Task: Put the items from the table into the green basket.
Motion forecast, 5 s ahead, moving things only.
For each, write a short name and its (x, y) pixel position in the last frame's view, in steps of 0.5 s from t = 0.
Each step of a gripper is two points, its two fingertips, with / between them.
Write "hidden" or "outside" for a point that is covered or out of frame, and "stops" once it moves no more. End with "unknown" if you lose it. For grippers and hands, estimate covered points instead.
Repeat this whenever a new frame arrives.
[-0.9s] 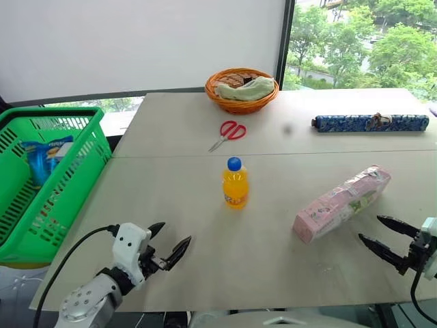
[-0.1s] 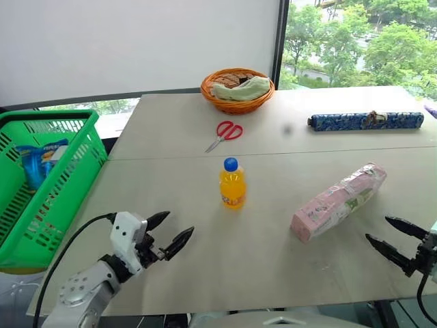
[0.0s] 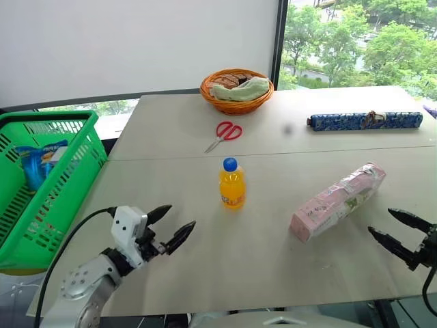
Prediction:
orange soda bottle with blue cap: (232, 185) (242, 179) (252, 173) (249, 170) (245, 167) (236, 159) (194, 131) (34, 118) (33, 174) (20, 205) hidden
long pink package: (338, 202) (331, 199) (324, 197) (318, 194) (313, 193) (312, 193) (311, 192) (343, 214) (349, 219) (346, 214) (304, 194)
left gripper: (172, 205)/(196, 221) (204, 188)/(223, 204) (236, 170)/(251, 187) (242, 163)/(257, 177) (239, 159)/(254, 171) (229, 156)/(245, 167) (186, 135)/(205, 145) (30, 124)/(51, 126) (8, 127)/(34, 125) (146, 106)/(173, 114) (245, 125)/(264, 143)
right gripper: (388, 209)/(368, 227) (367, 189)/(351, 214) (347, 168)/(334, 200) (346, 170)/(331, 200) (346, 170)/(329, 198) (344, 168)/(327, 196) (335, 155)/(318, 185) (276, 117)/(261, 146) (258, 115)/(244, 145) (307, 127)/(287, 151) (345, 156)/(319, 174)

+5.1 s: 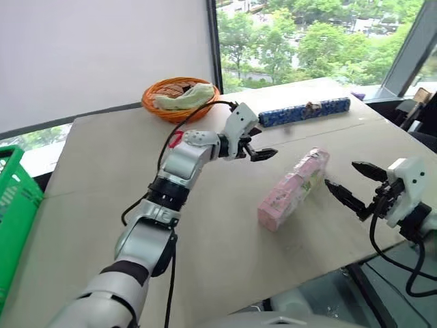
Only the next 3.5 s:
long pink package: (294, 189) (300, 191) (298, 191) (296, 182) (241, 141) (113, 58) (0, 102) (18, 183)
left gripper: (262, 131)/(278, 151) (272, 174)/(287, 193) (281, 193)/(297, 215) (274, 187)/(286, 202) (223, 150)/(236, 161) (102, 94)/(122, 96) (0, 131)/(3, 135) (0, 141)/(13, 146)
right gripper: (352, 163)/(324, 180) (355, 174)/(330, 192) (365, 193)/(336, 209) (365, 193)/(337, 210) (355, 164)/(328, 183) (301, 122)/(288, 152) (264, 113)/(259, 146) (261, 119)/(255, 151)

